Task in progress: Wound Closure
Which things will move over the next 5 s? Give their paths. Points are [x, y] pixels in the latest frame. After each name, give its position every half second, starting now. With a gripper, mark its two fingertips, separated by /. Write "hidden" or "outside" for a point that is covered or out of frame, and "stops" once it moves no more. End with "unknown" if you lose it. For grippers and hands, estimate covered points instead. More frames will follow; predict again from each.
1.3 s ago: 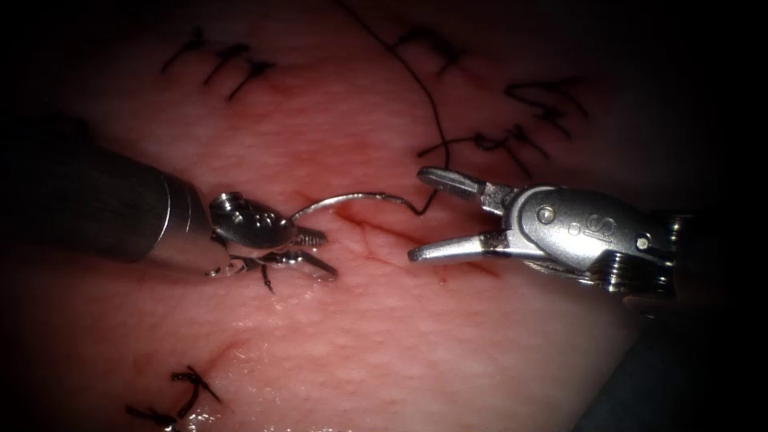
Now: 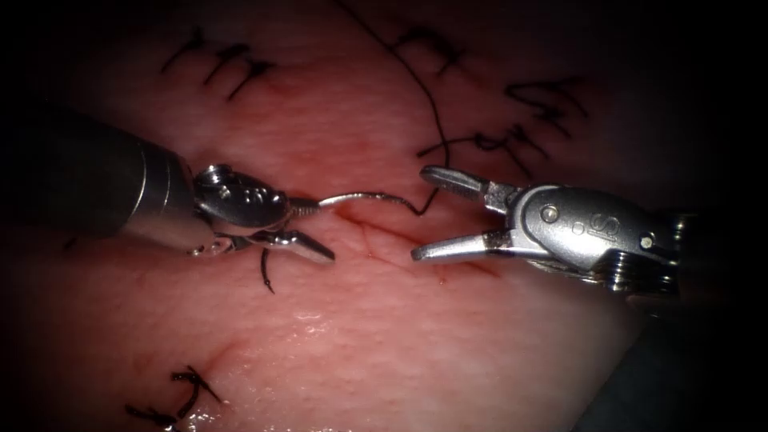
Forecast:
curved metal suture needle: [322, 221] [322, 221] [322, 221] [323, 220] [322, 220] [312, 215] [311, 193] [326, 181] [346, 181] [371, 194] [382, 207]
black suture thread: [420, 96] [420, 96] [420, 96] [421, 96] [421, 97] [413, 97] [402, 83] [384, 72] [388, 63] [406, 59] [413, 61]
left gripper: [319, 206]/[334, 258] [307, 175]/[329, 251] [301, 182]/[323, 254] [301, 199]/[318, 244] [301, 215]/[313, 234] [301, 214]/[305, 221] [303, 195]/[307, 202] [327, 184]/[331, 190] [357, 185]/[360, 192] [388, 190]/[392, 201] [403, 193]/[409, 206]
right gripper: [422, 173]/[413, 254] [424, 173]/[414, 256] [425, 175]/[415, 258] [425, 179]/[415, 261] [425, 181]/[415, 263] [426, 183]/[417, 265] [421, 194]/[413, 277] [415, 214]/[406, 292] [435, 202]/[416, 267] [456, 173]/[431, 234] [460, 152]/[435, 215]

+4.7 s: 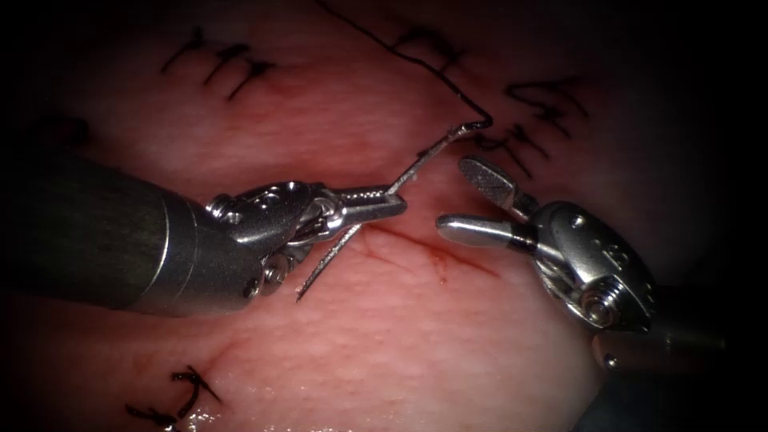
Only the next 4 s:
curved metal suture needle: [382, 203] [382, 210] [386, 214] [394, 216] [402, 218] [405, 214] [408, 211] [436, 218] [439, 223]
black suture thread: [414, 61] [412, 61] [411, 62] [413, 64] [415, 66] [418, 67] [420, 68] [437, 73] [437, 77]
left gripper: [401, 194]/[406, 206] [405, 192]/[411, 206] [411, 191]/[417, 207] [418, 192]/[425, 208] [426, 193]/[432, 209] [418, 182]/[437, 213] [380, 154]/[445, 252] [344, 149]/[397, 257] [332, 160]/[378, 263]
right gripper: [462, 161]/[437, 224] [458, 146]/[434, 209] [453, 132]/[428, 196] [446, 121]/[417, 184] [439, 110]/[406, 173] [431, 125]/[412, 161] [428, 133]/[418, 154] [457, 142]/[448, 162] [460, 148]/[449, 168]

